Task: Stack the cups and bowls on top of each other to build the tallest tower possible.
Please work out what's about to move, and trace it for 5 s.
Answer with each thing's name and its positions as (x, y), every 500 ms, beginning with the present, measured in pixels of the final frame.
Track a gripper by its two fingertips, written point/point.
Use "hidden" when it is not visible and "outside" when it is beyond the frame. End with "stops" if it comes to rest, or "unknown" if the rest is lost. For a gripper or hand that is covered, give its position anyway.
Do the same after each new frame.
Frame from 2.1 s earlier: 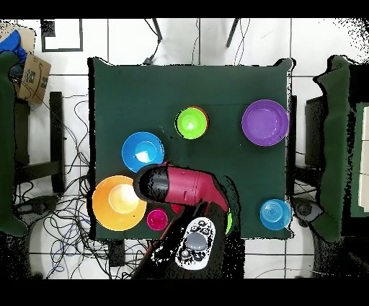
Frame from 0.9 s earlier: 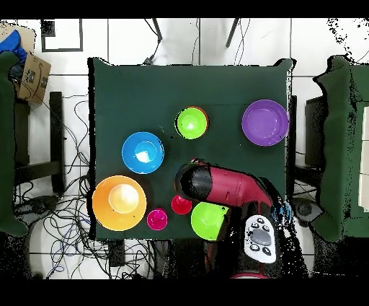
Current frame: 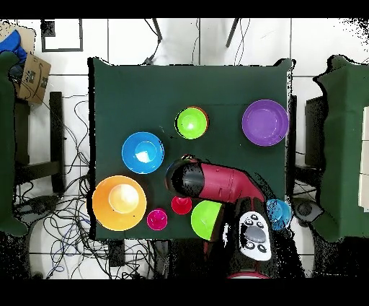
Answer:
gripper: (195, 162)/(205, 169) (191, 163)/(200, 169) (183, 169)/(193, 175) (175, 176)/(185, 182) (175, 183)/(185, 189) (177, 187)/(187, 192) (179, 189)/(189, 195) (179, 192)/(189, 198) stops

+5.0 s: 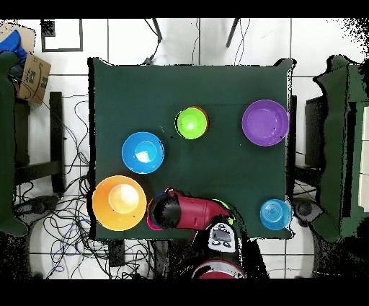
small red cup: hidden (182, 204) (181, 205) (180, 206) (180, 206) (180, 206) (180, 207) (183, 212) (185, 210) hidden hidden
gripper: (179, 193)/(188, 199) (178, 195)/(187, 201) (170, 202)/(179, 207) (168, 203)/(177, 208) (169, 197)/(178, 202) (170, 194)/(179, 199) (172, 201)/(178, 205) (177, 207)/(177, 207) (179, 203)/(179, 203) (175, 200)/(175, 200) (176, 179)/(176, 179)

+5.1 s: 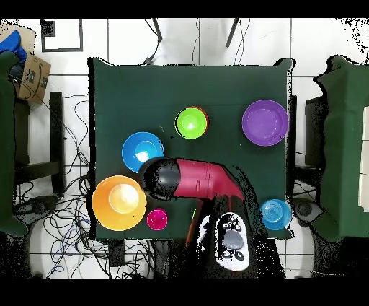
small red cup: hidden (187, 162) (193, 143) (199, 141) (204, 143) (202, 139) (200, 132) (200, 130) (198, 129) (196, 128) (193, 128)
gripper: (177, 175)/(177, 175) (181, 152)/(181, 152) (186, 131)/(186, 131) (192, 134)/(192, 134) (199, 135)/(199, 135) (193, 131)/(193, 131) (193, 125)/(193, 125) (192, 124)/(192, 124) (191, 123)/(191, 123) (188, 122)/(188, 122) (185, 122)/(185, 122)

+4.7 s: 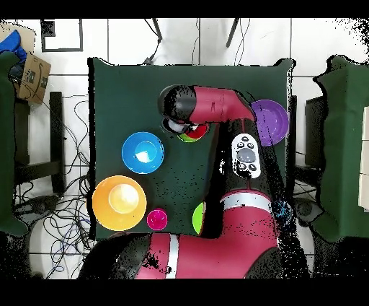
small red cup: (195, 128) (192, 128) (190, 128) (188, 126) (187, 126) (186, 126) (187, 126) (191, 128) stops
gripper: (187, 122)/(187, 122) (183, 122)/(183, 122) (182, 123)/(182, 123) (176, 121)/(186, 126) (175, 122)/(185, 128) (175, 125)/(185, 130) (175, 125)/(185, 130) (175, 126)/(185, 131) (175, 122)/(186, 127) (175, 116)/(186, 122) (177, 120)/(189, 126)

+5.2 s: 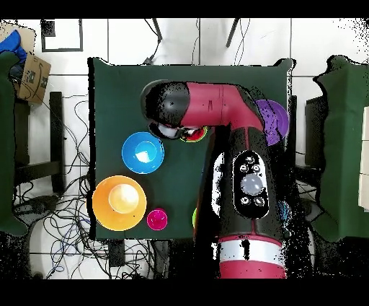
gripper: (177, 121)/(189, 127) (180, 132)/(192, 138) (179, 138)/(191, 144) (188, 142)/(199, 149) (196, 144)/(207, 150) (200, 145)/(211, 150) (208, 148)/(219, 154) (211, 150)/(222, 155) (221, 149)/(232, 155) (221, 151)/(232, 157) (231, 160)/(242, 165)

